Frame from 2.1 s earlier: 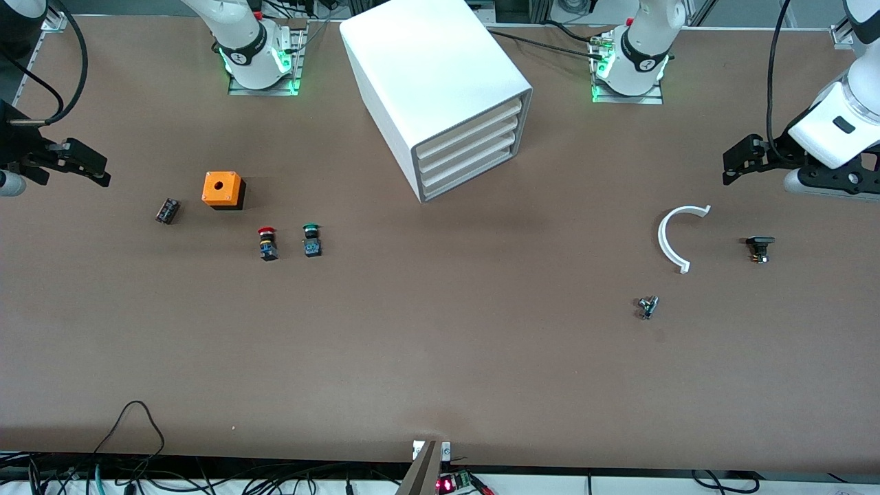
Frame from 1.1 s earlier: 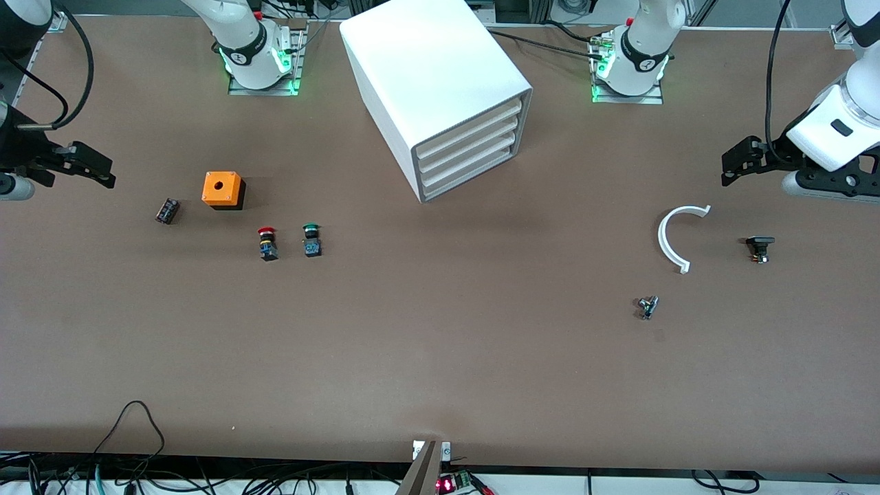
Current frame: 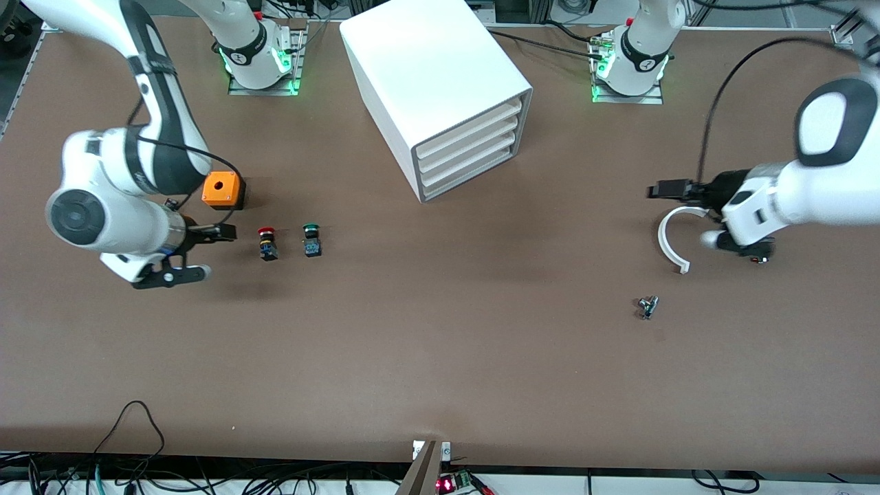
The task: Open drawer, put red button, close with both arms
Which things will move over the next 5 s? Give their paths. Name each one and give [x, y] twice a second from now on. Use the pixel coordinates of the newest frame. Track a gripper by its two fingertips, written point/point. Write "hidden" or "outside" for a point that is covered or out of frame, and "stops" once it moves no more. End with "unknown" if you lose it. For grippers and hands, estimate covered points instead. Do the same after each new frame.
red push button: [268, 243] [268, 243] [268, 243] [268, 243] [268, 243] [268, 243] [268, 243] [314, 249] [368, 234] [433, 207] [466, 192]
white cabinet drawer: [454, 103] [454, 103] [454, 103] [454, 103] [461, 117] [474, 143] [485, 166] [488, 173] stops
robot's left gripper: [646, 193]/[680, 201] [563, 185]/[577, 197] [507, 155]/[519, 170] [484, 139]/[495, 154] [479, 139]/[482, 143] [493, 160]/[496, 164] [530, 202]/[536, 209] [593, 228]/[610, 246] [693, 215]/[727, 236] [731, 175]/[783, 177] [740, 178]/[794, 177]
robot's right gripper: [187, 243]/[229, 238] [225, 252]/[262, 245] [237, 250]/[273, 241] [248, 252]/[283, 243] [255, 252]/[284, 244] [264, 252]/[276, 248] [260, 264]/[273, 259] [305, 264]/[318, 254] [375, 242]/[383, 228] [452, 215]/[453, 201] [480, 196]/[476, 183]

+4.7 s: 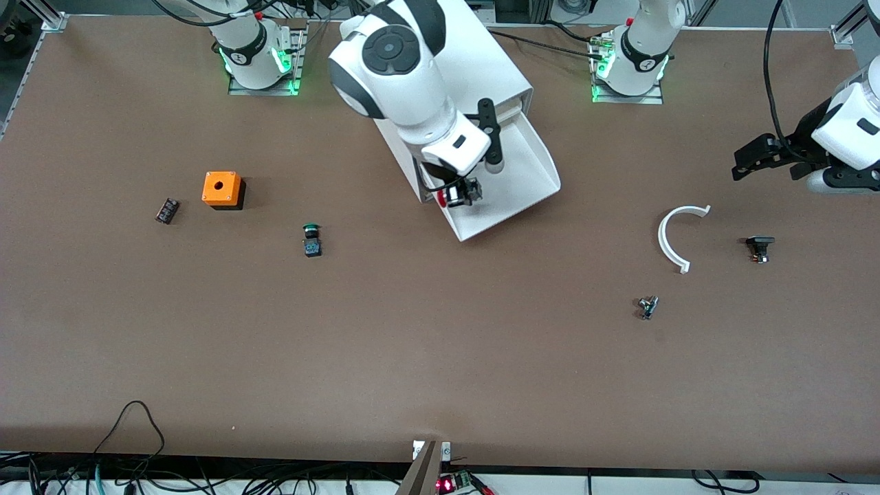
red push button: [455, 197] [471, 189] [484, 179] [488, 173] [488, 173] [488, 173] hidden hidden hidden hidden hidden
white cabinet drawer: [488, 173] [488, 173] [488, 173] [488, 173] [488, 173] [488, 173] [480, 157] [469, 134] [458, 112] [455, 105] [454, 104]
robot's left gripper: [736, 175]/[789, 175] [740, 178]/[794, 177] [740, 179]/[794, 176] [738, 182]/[791, 179] [737, 189]/[789, 186] [675, 240]/[719, 235] [569, 250]/[601, 236] [517, 215]/[550, 204] [488, 177]/[523, 173] [478, 160]/[514, 158] [544, 220]/[580, 208]
robot's right gripper: [465, 206]/[464, 192] [481, 197]/[476, 185] [493, 182]/[487, 171] [496, 181]/[487, 162] [475, 205]/[471, 166] [361, 242]/[395, 204] [269, 241]/[317, 237] [128, 221]/[179, 236] [77, 197]/[130, 205] [71, 177]/[123, 181] [70, 158]/[123, 162]

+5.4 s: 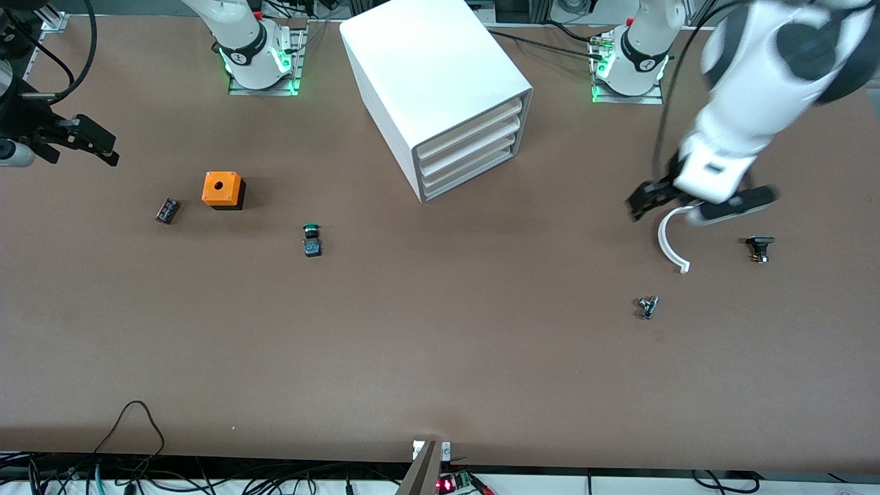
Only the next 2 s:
robot's left gripper: [635, 216]/[678, 204] [720, 158]/[771, 143] [708, 164]/[759, 150] [716, 169]/[770, 163] [716, 169]/[770, 163]

